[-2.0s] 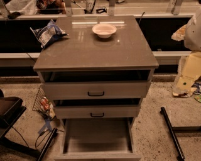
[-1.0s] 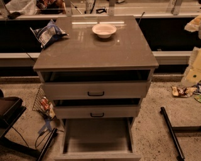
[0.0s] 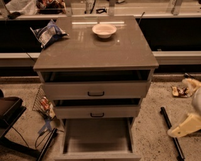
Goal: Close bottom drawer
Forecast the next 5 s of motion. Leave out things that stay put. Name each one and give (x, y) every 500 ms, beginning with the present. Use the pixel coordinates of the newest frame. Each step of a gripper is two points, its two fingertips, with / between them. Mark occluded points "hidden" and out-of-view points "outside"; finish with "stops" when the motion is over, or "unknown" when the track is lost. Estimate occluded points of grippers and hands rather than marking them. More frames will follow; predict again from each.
robot gripper: (183, 81)/(169, 133) (174, 106)/(162, 138) (166, 119)/(163, 125) (158, 127)/(157, 130) (146, 140)/(145, 144) (137, 151)/(136, 154) (130, 156)/(129, 159) (130, 156)/(129, 159) (128, 157)/(127, 160) (127, 158)/(126, 160) (128, 159)/(127, 160)

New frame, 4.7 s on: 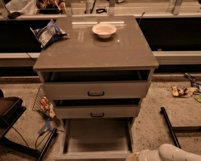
grey drawer with black handle: (98, 140) (98, 140) (98, 140) (98, 140) (98, 140) (98, 139) (98, 138) (98, 136) (97, 132) (97, 129) (97, 129)
robot gripper: (127, 158)/(126, 160) (128, 160)/(128, 160) outside outside outside outside outside (111, 155)/(111, 157) (107, 149)/(107, 151) (104, 145)/(104, 147) (103, 145)/(103, 147)

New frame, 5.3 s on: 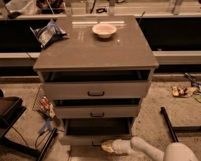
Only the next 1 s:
grey drawer with black handle: (97, 129) (97, 126) (97, 122)
robot gripper: (102, 145)/(102, 147) (104, 139)/(104, 142) (106, 134)/(106, 136)

